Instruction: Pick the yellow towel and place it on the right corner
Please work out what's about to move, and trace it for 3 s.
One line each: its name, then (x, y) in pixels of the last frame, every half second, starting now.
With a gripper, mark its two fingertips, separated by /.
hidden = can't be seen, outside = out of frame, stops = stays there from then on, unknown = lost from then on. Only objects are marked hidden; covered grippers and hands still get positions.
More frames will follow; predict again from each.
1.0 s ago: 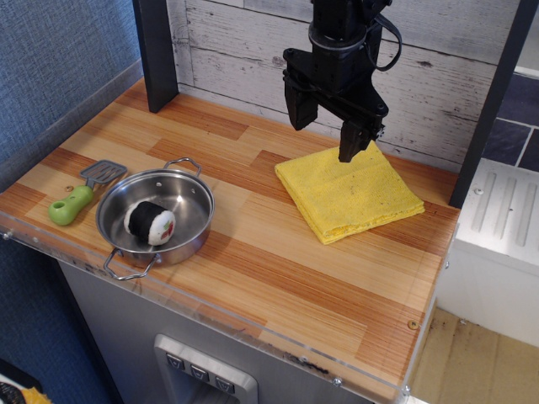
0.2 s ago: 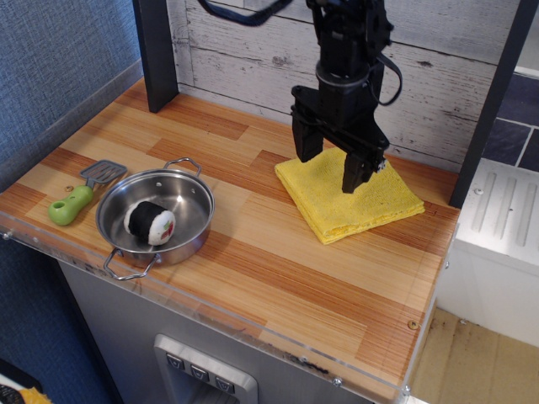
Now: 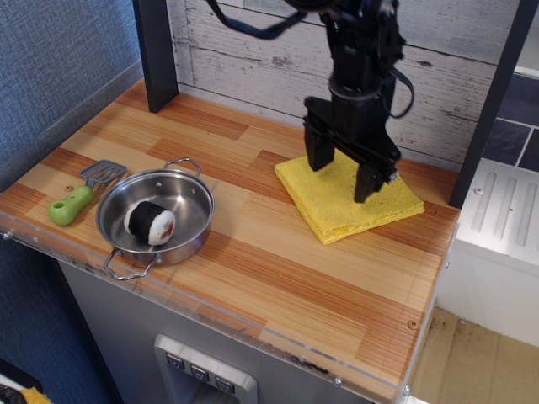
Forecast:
yellow folded towel: (348, 191) (348, 192) (347, 194) (348, 237) (346, 284) (337, 297) (339, 294)
black robot gripper: (319, 169)/(361, 201) (324, 185)/(364, 217) (321, 189)/(363, 221) (322, 229)/(368, 266) (322, 274)/(371, 317) (311, 283)/(364, 328) (328, 266)/(382, 316)

